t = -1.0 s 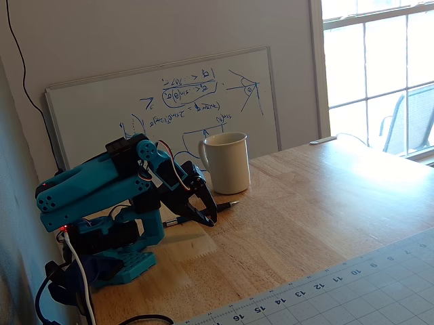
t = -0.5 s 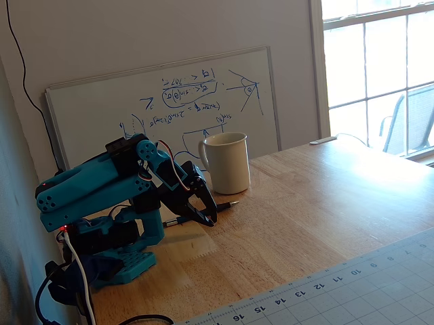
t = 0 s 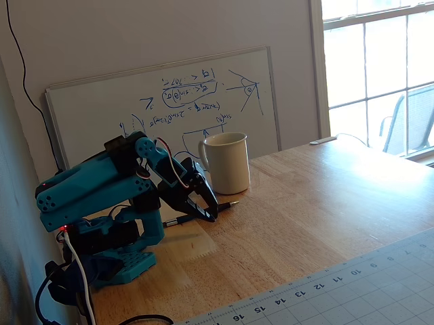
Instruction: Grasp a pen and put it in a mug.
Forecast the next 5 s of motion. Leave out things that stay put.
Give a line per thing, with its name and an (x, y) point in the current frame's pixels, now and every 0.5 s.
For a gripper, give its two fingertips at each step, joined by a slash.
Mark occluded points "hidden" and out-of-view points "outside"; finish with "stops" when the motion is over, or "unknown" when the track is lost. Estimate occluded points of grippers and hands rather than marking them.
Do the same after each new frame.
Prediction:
dark pen with silver tip: (201, 213) (201, 213) (201, 213) (201, 213) (201, 213) (201, 213) (200, 212) (210, 190) (234, 132) (244, 92) (234, 109)
black robot gripper: (214, 221)/(216, 217) (208, 186)/(212, 182) (212, 194)/(212, 189) (215, 202)/(213, 196) (218, 210)/(213, 202) (214, 212)/(210, 204) (211, 210)/(208, 205) (220, 187)/(218, 183) (240, 126)/(237, 123) (248, 85)/(244, 83) (237, 100)/(233, 98)

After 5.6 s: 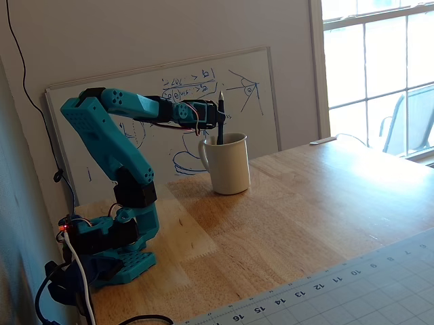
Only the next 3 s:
dark pen with silver tip: (220, 131) (222, 137) (224, 143) (227, 150) stops
black robot gripper: (224, 118)/(219, 116) (218, 149)/(218, 144) (212, 179)/(218, 172) (205, 209)/(217, 199) (208, 205)/(214, 198) (212, 219)/(217, 213) (212, 223)/(216, 218)

